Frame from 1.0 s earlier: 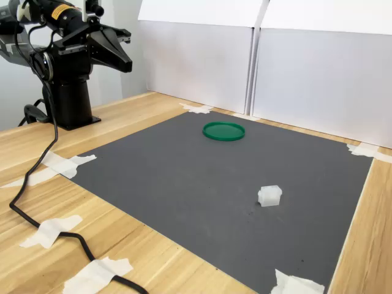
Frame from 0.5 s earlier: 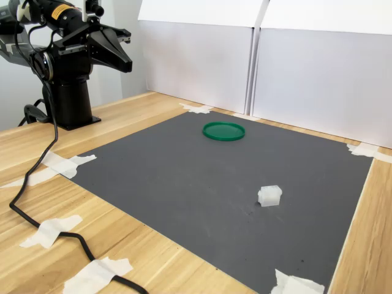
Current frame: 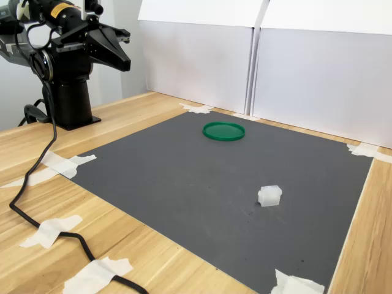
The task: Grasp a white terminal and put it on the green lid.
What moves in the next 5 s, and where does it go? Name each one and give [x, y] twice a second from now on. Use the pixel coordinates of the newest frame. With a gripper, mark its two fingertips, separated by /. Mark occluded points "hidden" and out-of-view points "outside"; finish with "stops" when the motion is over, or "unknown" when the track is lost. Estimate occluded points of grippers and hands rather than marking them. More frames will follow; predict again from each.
gripper: [127, 68]/[127, 68] [132, 52]/[132, 52] [147, 56]/[147, 56] [170, 58]/[163, 60] [212, 46]/[217, 48] [244, 77]/[259, 87] [265, 120]/[286, 141] [263, 153]/[282, 181] [260, 176]/[276, 209] [260, 183]/[272, 216] [263, 197]/[264, 201]

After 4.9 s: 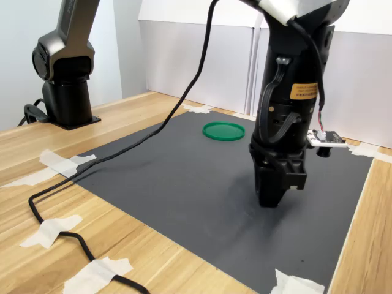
white terminal block: hidden hidden hidden hidden hidden [227, 125] [228, 127] [229, 130] stops
gripper: [263, 195]/[266, 204] [276, 156]/[278, 159] [251, 100]/[253, 102] [225, 94]/[227, 96] [218, 114]/[220, 115] [222, 115]/[226, 117] [216, 111]/[228, 120] [221, 101]/[227, 105] [232, 61]/[232, 61] [186, 23]/[186, 23] [141, 66]/[141, 66]

